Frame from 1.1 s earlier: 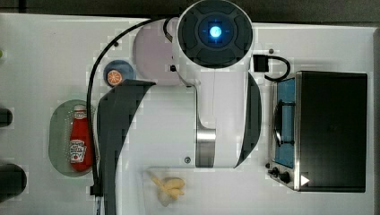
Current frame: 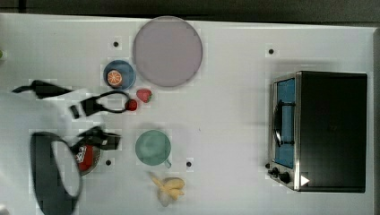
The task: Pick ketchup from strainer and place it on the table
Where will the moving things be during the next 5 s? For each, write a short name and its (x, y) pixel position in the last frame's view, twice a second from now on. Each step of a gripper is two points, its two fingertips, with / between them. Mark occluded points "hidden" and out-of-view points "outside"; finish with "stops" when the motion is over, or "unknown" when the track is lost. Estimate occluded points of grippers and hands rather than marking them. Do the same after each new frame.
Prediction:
red ketchup bottle: (81, 140) (81, 140) (81, 140) (81, 140) (81, 139) (79, 138) (69, 136) (60, 134) hidden hidden hidden
robot gripper: (99, 138)/(119, 143) (53, 152)/(73, 153) (54, 154)/(76, 151) (65, 148)/(91, 148) (70, 147)/(91, 147) (69, 146)/(89, 146) (58, 147)/(78, 149) (71, 135)/(90, 138) (121, 104)/(141, 106) (171, 73)/(192, 74) (218, 62)/(240, 62)

